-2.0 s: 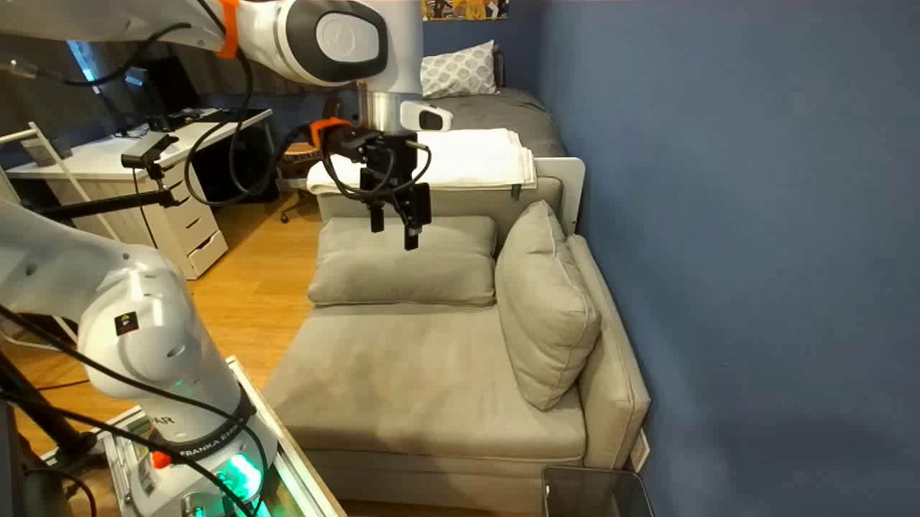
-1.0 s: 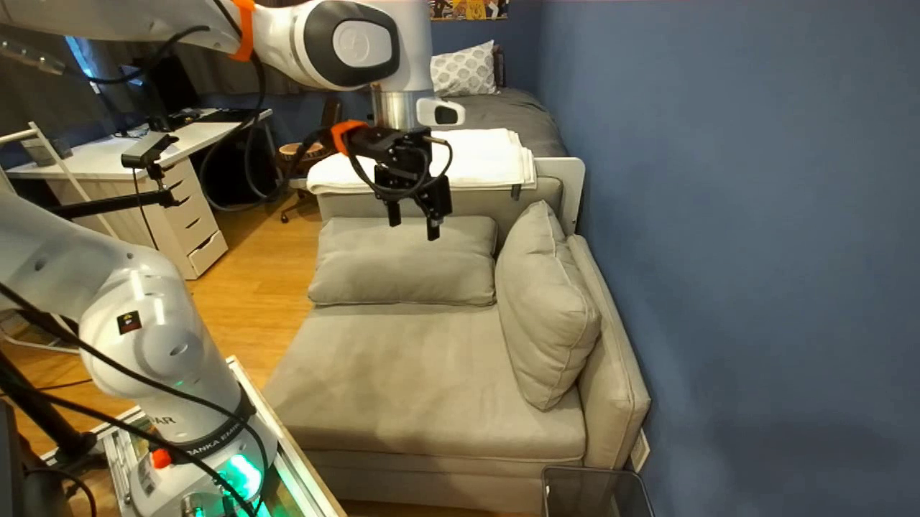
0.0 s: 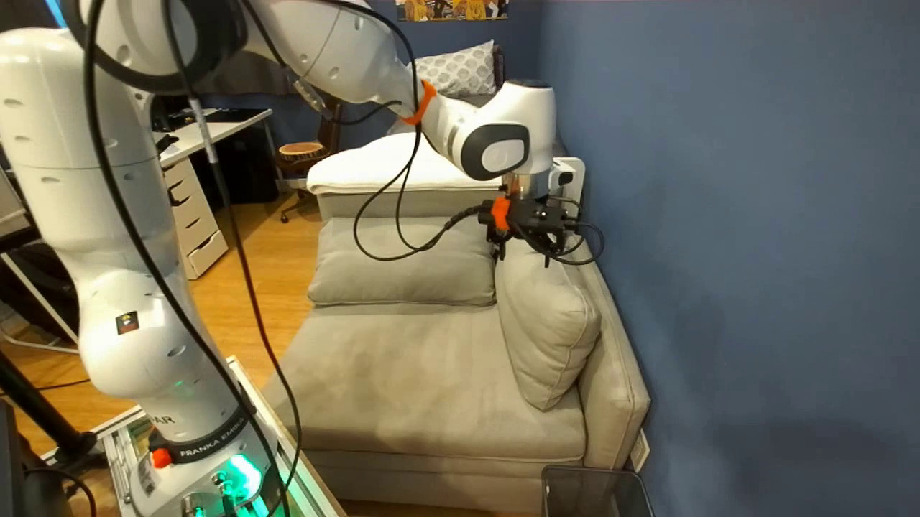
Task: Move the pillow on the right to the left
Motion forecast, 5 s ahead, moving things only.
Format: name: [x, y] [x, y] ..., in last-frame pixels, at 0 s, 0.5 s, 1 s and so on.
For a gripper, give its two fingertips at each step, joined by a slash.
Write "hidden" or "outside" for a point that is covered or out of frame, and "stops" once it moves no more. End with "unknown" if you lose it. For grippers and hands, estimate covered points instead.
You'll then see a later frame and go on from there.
gripper: [546, 265]/[505, 259] [557, 275]/[517, 270] [557, 274]/[517, 269] [572, 284]/[533, 279] [590, 298]/[553, 292] [591, 305]/[557, 300] [592, 311]/[558, 306] [582, 311]/[564, 309] [575, 311]/[569, 310] [571, 301]/[566, 300] [559, 286]/[554, 285]

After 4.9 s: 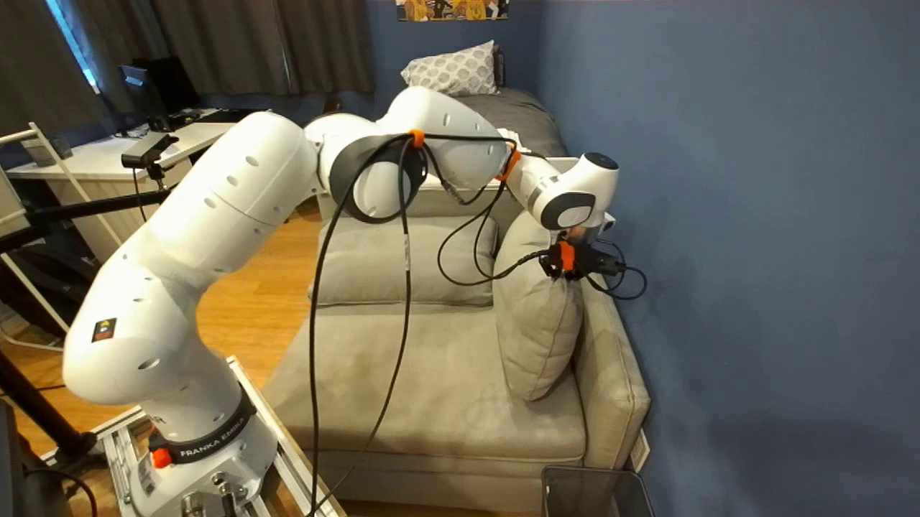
large grey pillow: [538, 299] [535, 307] [529, 335] [511, 355] [497, 346] [484, 335] [470, 330] [456, 329] [441, 324] [426, 313] [413, 311]
gripper: [560, 289]/[556, 289] [557, 286]/[552, 286] [549, 316]/[544, 315] [524, 345]/[519, 342] [477, 323]/[472, 319] [452, 297]/[448, 294] [451, 303]/[447, 300] [405, 336]/[402, 331] [356, 309]/[355, 305] [326, 271]/[325, 267] [324, 276]/[323, 272]

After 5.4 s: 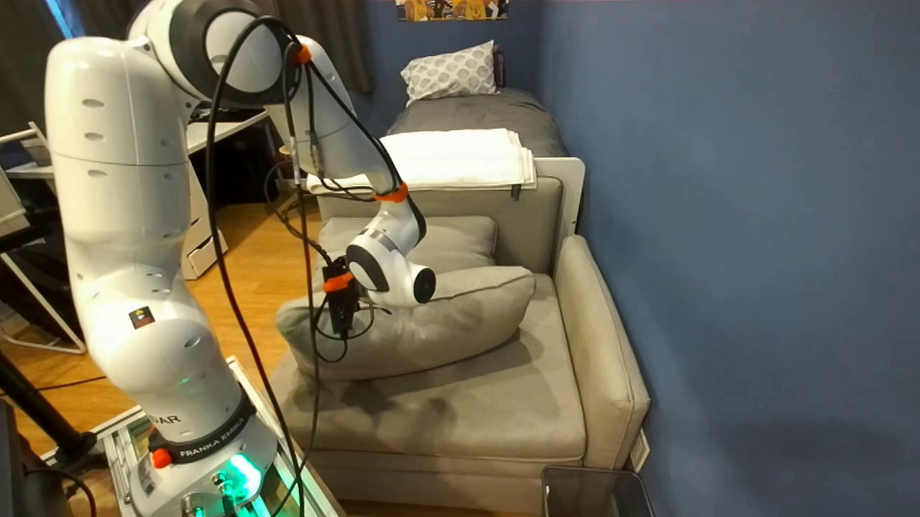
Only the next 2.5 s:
large grey pillow: [405, 322] [412, 358] [416, 375] stops
gripper: [329, 293]/[326, 277] [342, 310]/[339, 277] [354, 322]/[344, 288] [375, 292]/[355, 266] [388, 264]/[361, 248] [388, 267]/[361, 251]

